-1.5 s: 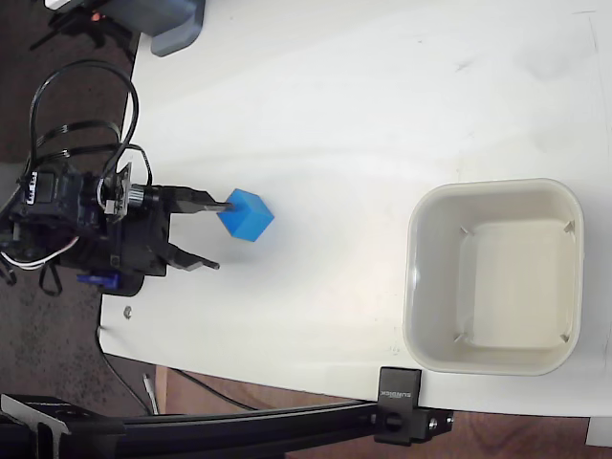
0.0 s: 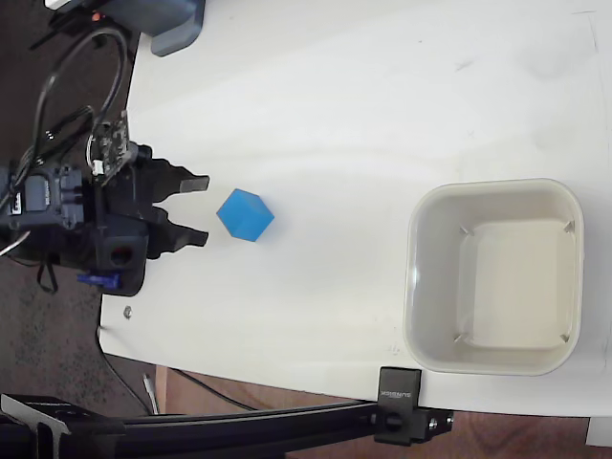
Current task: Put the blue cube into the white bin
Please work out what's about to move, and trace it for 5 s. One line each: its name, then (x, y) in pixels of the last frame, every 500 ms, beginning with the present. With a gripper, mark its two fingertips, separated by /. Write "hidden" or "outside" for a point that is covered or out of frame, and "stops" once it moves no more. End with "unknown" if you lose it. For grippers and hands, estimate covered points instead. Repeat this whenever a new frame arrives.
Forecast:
blue cube: (246, 214) (246, 214) (246, 214) (246, 214) (246, 213) (257, 217) (301, 233) (346, 250) (400, 263) (468, 273) (508, 280)
black robot gripper: (208, 183)/(207, 239) (210, 196)/(217, 243) (214, 197)/(230, 238) (230, 196)/(247, 234) (236, 195)/(254, 229) (251, 200)/(266, 234) (302, 211)/(307, 258) (352, 222)/(348, 281) (395, 229)/(383, 300) (427, 231)/(410, 312) (411, 230)/(390, 313)

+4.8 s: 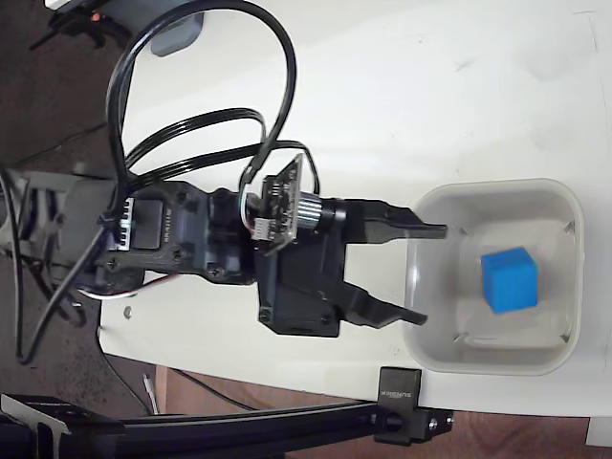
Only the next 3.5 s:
black robot gripper: (447, 231)/(426, 319) (357, 228)/(338, 304) (268, 224)/(250, 288) (232, 223)/(215, 282) stops

